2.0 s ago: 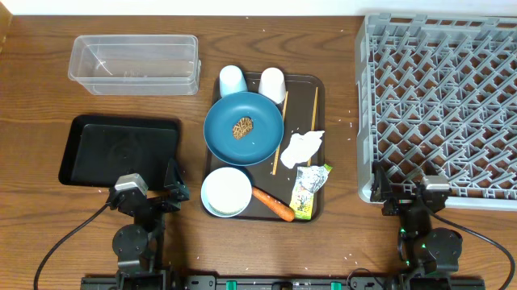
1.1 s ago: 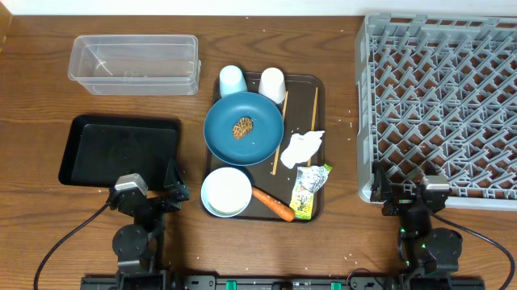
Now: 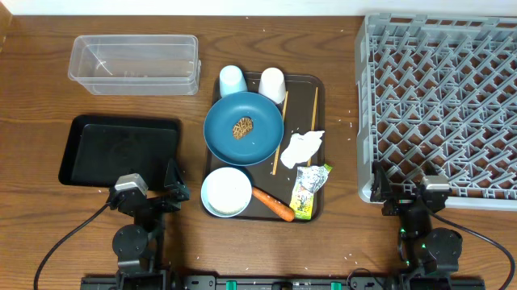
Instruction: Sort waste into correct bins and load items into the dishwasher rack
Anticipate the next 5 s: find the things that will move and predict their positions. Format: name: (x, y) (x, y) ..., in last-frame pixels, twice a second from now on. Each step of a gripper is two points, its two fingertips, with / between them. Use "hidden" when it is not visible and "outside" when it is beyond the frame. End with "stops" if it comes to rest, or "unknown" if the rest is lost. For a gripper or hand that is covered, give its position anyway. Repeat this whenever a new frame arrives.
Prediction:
robot's left gripper: (132, 169)/(171, 160) (130, 169)/(168, 160) (133, 170)/(165, 158) (145, 168)/(171, 156) (179, 160)/(206, 164) (202, 165)/(225, 180) (183, 167)/(215, 166) (198, 175)/(231, 174) (225, 176)/(263, 184) (226, 181)/(264, 184) (227, 186)/(265, 186)

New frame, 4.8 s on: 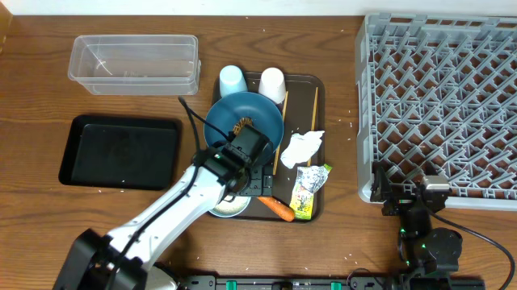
white rice: (227, 193) (227, 193) (227, 193) (227, 193) (227, 193) (227, 193) (226, 193) (225, 193) hidden hidden (216, 188)
robot's left gripper: (228, 183)/(265, 184) (227, 185)/(264, 186) (226, 186)/(262, 186) (232, 186)/(258, 184) (232, 187)/(256, 186) (235, 188)/(253, 187) (238, 187)/(250, 187) (243, 187)/(245, 187) (241, 189)/(242, 189) (242, 191)/(242, 191) (242, 184)/(243, 184)

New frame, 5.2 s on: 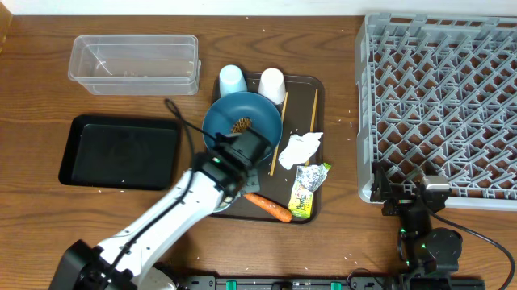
light blue bowl: (215, 187) (192, 177) (169, 152) (154, 141) (140, 135) (131, 131) (130, 131) (129, 132) (129, 130) (140, 130) (159, 133)
white rice: (216, 188) (192, 178) (168, 154) (151, 146) (137, 142) (128, 143) (129, 152) (131, 160) stops
robot's left gripper: (238, 180)/(238, 180) (211, 164)/(212, 164) (186, 139)/(187, 138) (147, 119)/(148, 119) (144, 114)/(144, 114) (130, 112)/(130, 112) (128, 118)/(128, 118) (120, 119)/(119, 118) (119, 116)/(118, 115) (120, 115)/(120, 114) (125, 99)/(125, 99)

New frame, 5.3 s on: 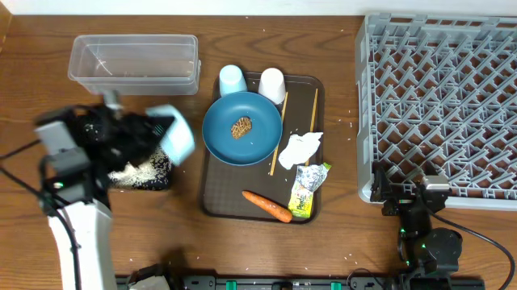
light blue bowl: (170, 135) (199, 169) (218, 187) stops
robot's left gripper: (172, 118)/(172, 118) (218, 156)/(219, 156) (239, 181)/(240, 181) (237, 185)/(240, 184) (234, 183)/(247, 181) (237, 142)/(263, 143) (252, 127)/(280, 133) (263, 132)/(289, 140) (259, 126)/(285, 135) (263, 127)/(280, 132) (262, 131)/(279, 136)

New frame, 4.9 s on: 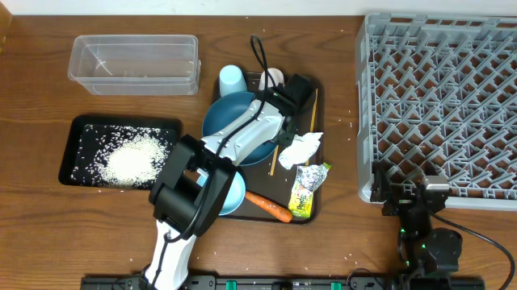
dark blue plate: (242, 128) (240, 127) (237, 125) (237, 126) (217, 120) (179, 110) (134, 103) (110, 114) (124, 120) (160, 119) (199, 122)
brown food scrap: hidden hidden (236, 125) (229, 122) (207, 123) (171, 120) hidden (82, 168) stops
robot's left gripper: (262, 130)/(279, 135) (266, 132)/(276, 136) (270, 132)/(271, 132) (272, 134)/(273, 134) (265, 111)/(266, 111) (193, 84)/(194, 83) (133, 69)/(133, 68) (99, 93)/(99, 92) (110, 94)/(110, 93) (212, 101)/(213, 101) (257, 121)/(258, 121)

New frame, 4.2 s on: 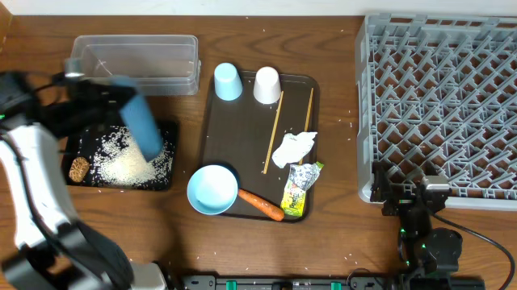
dark blue plate: (136, 118) (175, 120) (215, 123) (243, 129) stops
robot's left gripper: (142, 92)/(142, 91) (239, 110)/(240, 110) (262, 124)/(263, 124) (259, 123)/(272, 126) (246, 125)/(286, 132) (250, 178)/(290, 172) (244, 203)/(275, 179) (247, 207)/(273, 179) (251, 214)/(276, 186) (258, 209)/(274, 191) (258, 205)/(268, 194)

